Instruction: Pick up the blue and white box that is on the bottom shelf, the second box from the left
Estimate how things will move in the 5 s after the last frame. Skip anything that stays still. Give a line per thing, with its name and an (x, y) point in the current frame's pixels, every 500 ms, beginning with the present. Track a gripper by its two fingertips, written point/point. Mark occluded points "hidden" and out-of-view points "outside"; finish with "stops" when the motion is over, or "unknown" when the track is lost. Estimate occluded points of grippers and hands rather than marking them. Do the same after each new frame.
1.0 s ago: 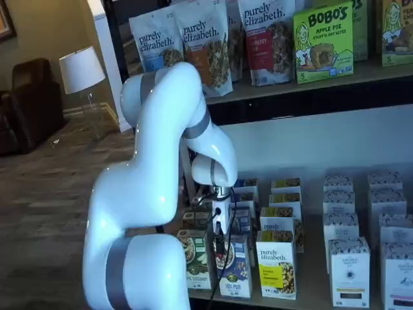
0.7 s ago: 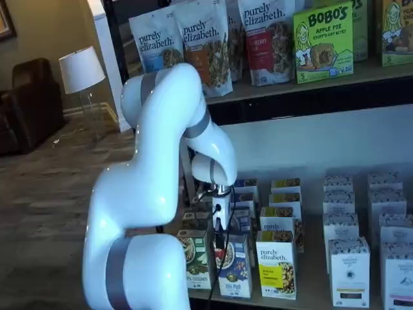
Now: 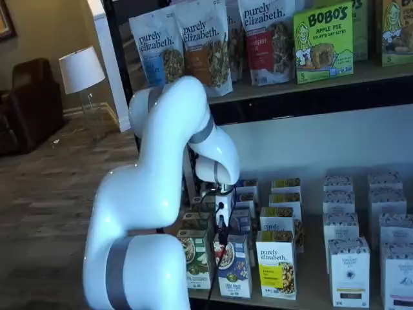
blue and white cereal box: (234, 266) (234, 266) (234, 266) (234, 266) (233, 266) (233, 267) (233, 267) (233, 267) (233, 267) (234, 271) (231, 274)
gripper: (224, 242)/(228, 224) (226, 245)/(231, 227) (228, 250)/(232, 234) (228, 256)/(233, 239) (228, 258)/(233, 241) (229, 257)/(232, 243) (228, 259)/(231, 245) (228, 260)/(231, 246) (229, 260)/(232, 248) (230, 260)/(233, 248) (227, 259)/(230, 247)

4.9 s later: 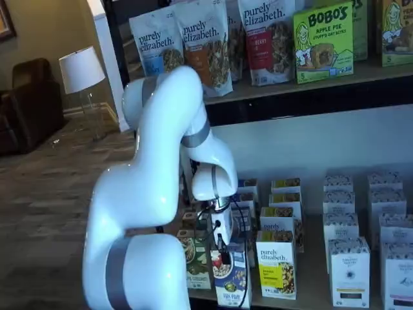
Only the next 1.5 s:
gripper: (227, 259)/(230, 247) (226, 261)/(229, 249) (222, 260)/(225, 248) (216, 255)/(219, 243)

